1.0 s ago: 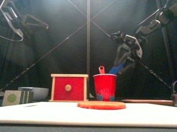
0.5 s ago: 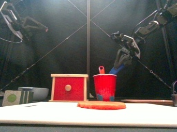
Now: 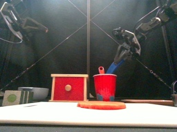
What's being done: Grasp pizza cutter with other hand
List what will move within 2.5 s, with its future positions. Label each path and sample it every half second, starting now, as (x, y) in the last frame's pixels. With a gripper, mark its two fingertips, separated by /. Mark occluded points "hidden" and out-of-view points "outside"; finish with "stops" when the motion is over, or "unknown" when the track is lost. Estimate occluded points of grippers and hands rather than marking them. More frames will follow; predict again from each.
pizza cutter with blue handle: (109, 74) (106, 58) (101, 47) (92, 53) (83, 60) (78, 63)
left gripper: (47, 31)/(46, 30) (51, 30)/(50, 30) (56, 32)/(55, 32) (68, 42)/(66, 44) (79, 51)/(77, 56) (85, 57)/(83, 63)
right gripper: (115, 63)/(117, 64) (115, 47)/(118, 48) (114, 34)/(116, 36) (107, 38)/(109, 40) (99, 42)/(103, 44) (95, 44)/(98, 46)

